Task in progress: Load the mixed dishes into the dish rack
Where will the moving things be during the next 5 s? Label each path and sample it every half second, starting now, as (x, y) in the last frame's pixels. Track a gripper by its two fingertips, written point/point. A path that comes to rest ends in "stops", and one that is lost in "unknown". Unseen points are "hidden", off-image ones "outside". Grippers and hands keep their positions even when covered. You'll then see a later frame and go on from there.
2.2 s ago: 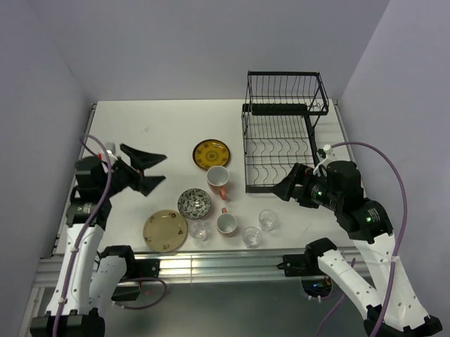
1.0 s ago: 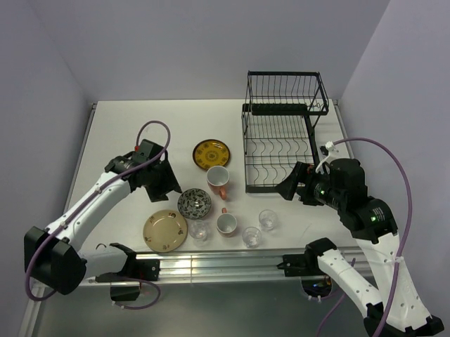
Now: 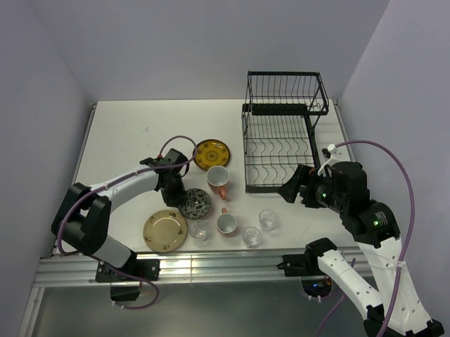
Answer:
pink bowl with leaf-patterned interior: (194, 204) (192, 181) (191, 159) (208, 151) (225, 156) (230, 155) (233, 155) (235, 154) (234, 158) stops
robot's left gripper: (179, 206)/(185, 204) (183, 205)/(184, 205) (176, 171)/(176, 171) (208, 168)/(208, 168) (218, 167)/(218, 166) (225, 166)/(225, 166) (228, 167)/(229, 167) (232, 165)/(232, 165) (235, 172)/(242, 160) (236, 170)/(240, 163) (232, 169)/(233, 168)
robot's right gripper: (278, 189)/(299, 192) (278, 189)/(298, 193) (272, 186)/(292, 191) (249, 173)/(260, 179) (238, 166)/(246, 171) (238, 162)/(244, 164) (240, 159)/(247, 158) (241, 155)/(249, 155) (239, 159)/(247, 159) (239, 159)/(247, 159) (240, 161)/(247, 164)

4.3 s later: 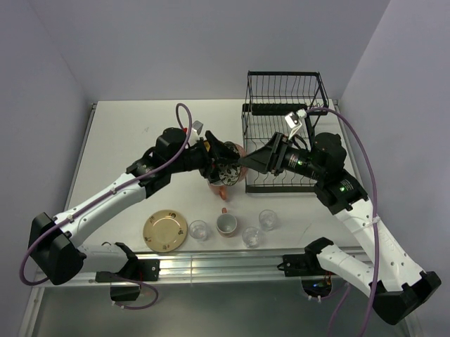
pink bowl with leaf-patterned interior: (232, 164) (232, 161) (233, 158) (231, 157) (230, 159) (228, 161) (236, 161) (261, 154) (270, 150) (272, 141) (271, 137)
robot's left gripper: (235, 172)/(242, 158) (234, 168)/(234, 168) (231, 168)/(231, 168) (227, 165)/(228, 164) (225, 166)/(226, 165) (219, 169)/(232, 160) (197, 164)/(213, 150) (188, 171)/(204, 156) (181, 179)/(199, 166) (180, 187)/(199, 175) (179, 188)/(198, 177)
robot's right gripper: (239, 159)/(246, 160) (241, 160)/(249, 163) (239, 160)/(246, 165) (238, 157)/(244, 164) (237, 159)/(242, 166) (236, 161)/(241, 167) (241, 161)/(249, 167) (260, 154)/(274, 160) (265, 149)/(281, 153) (264, 141)/(280, 143) (263, 135)/(279, 136)

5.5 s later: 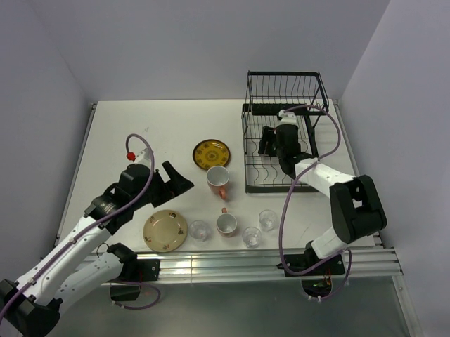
pink bowl with leaf-patterned interior: (269, 139) (262, 138) stops
large pink flower mug: (218, 181) (218, 181) (218, 181) (218, 181) (218, 181) (218, 181) (218, 180) (217, 171) (219, 140) (229, 139) (234, 137)
robot's left gripper: (174, 193)/(192, 183) (171, 195)/(188, 186) (168, 200)/(184, 190) (170, 201)/(186, 191) (181, 194)/(199, 182) (198, 169)/(216, 158) (203, 181)/(220, 174) (207, 182)/(209, 181) (214, 142)/(215, 141) (226, 142)/(227, 141) (234, 143)/(235, 142)
robot's right gripper: (260, 143)/(276, 144) (252, 143)/(268, 143) (250, 141)/(266, 141) (249, 143)/(270, 143) (257, 146)/(280, 149) (267, 169)/(288, 174) (272, 179)/(294, 184) (270, 175)/(291, 180) (245, 163)/(248, 178) (247, 154)/(241, 168) (237, 149)/(233, 158)

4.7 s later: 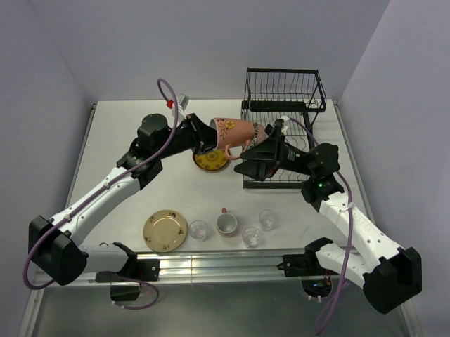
large pink flower mug: (232, 136) (235, 138) (265, 146) (292, 154) (299, 150) hidden hidden hidden hidden (292, 144) (292, 144)
robot's left gripper: (230, 139)/(231, 138) (235, 141)/(235, 140) (210, 154)/(225, 139) (187, 178)/(205, 166) (189, 179)/(206, 170) (186, 186)/(203, 176) (188, 188)/(204, 179) (192, 192)/(208, 185) (195, 195)/(212, 188) stops
robot's right gripper: (241, 154)/(235, 167) (235, 150)/(234, 152) (251, 153)/(251, 155) (287, 166)/(289, 167) (295, 159)/(298, 160) (295, 157)/(298, 158) (290, 158)/(292, 159) (284, 154)/(293, 157) (278, 152)/(296, 160) (293, 160)/(299, 165) (297, 161)/(297, 161)

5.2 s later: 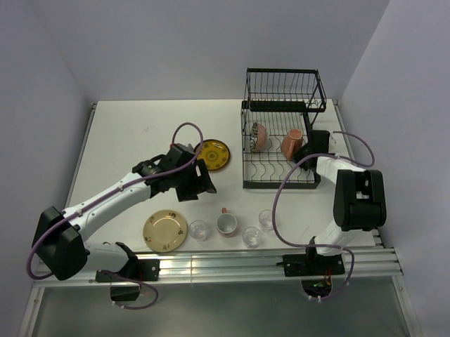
large pink flower mug: (292, 144) (295, 131) stops
small pink mug with lettered rim: (226, 224) (226, 224) (226, 224) (226, 224) (226, 224) (232, 203) (213, 154) (230, 141) (229, 138) (227, 135) (230, 139)
robot's left gripper: (198, 197)/(215, 190) (199, 201)/(217, 195) (205, 202)/(221, 199) (207, 209)/(222, 209) (211, 219)/(223, 220) (223, 199)/(225, 200) (205, 153)/(206, 152) (228, 142)/(228, 142) (227, 139)/(227, 139) (226, 136)/(226, 135) (229, 140)/(229, 140)
robot's right gripper: (293, 158)/(293, 158) (289, 143)/(289, 143) (287, 150)/(287, 150) (298, 148)/(298, 148) (291, 158)/(291, 158) (283, 142)/(291, 151) (261, 150)/(267, 160) (249, 137)/(247, 157) (247, 132)/(241, 153) (245, 127)/(238, 146) (242, 130)/(235, 148)

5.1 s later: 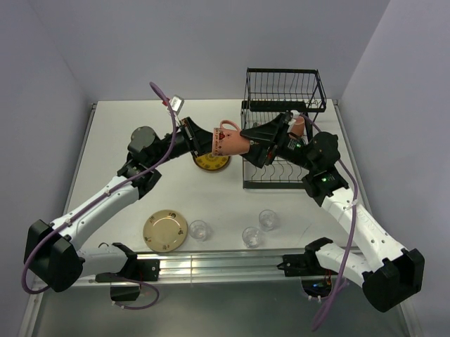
small pink mug with lettered rim: (231, 140) (231, 141) (247, 144) (277, 148) (288, 155) (287, 153) (284, 154) stops
robot's left gripper: (229, 140)/(229, 140) (227, 147)/(231, 143) (165, 150)/(178, 134) (175, 184)/(190, 177) (178, 207)/(193, 204) (173, 216)/(188, 213) (172, 223)/(188, 220) (175, 224)/(191, 222) (180, 226)/(195, 224) (182, 232)/(194, 231) (211, 208)/(211, 208)
robot's right gripper: (240, 132)/(235, 148) (237, 137)/(234, 149) (251, 142)/(254, 153) (278, 146)/(291, 153) (286, 153)/(299, 158) (281, 148)/(295, 152) (279, 148)/(292, 153) (278, 150)/(291, 154) (276, 151)/(294, 157) (277, 151)/(296, 158) (261, 161)/(277, 168)

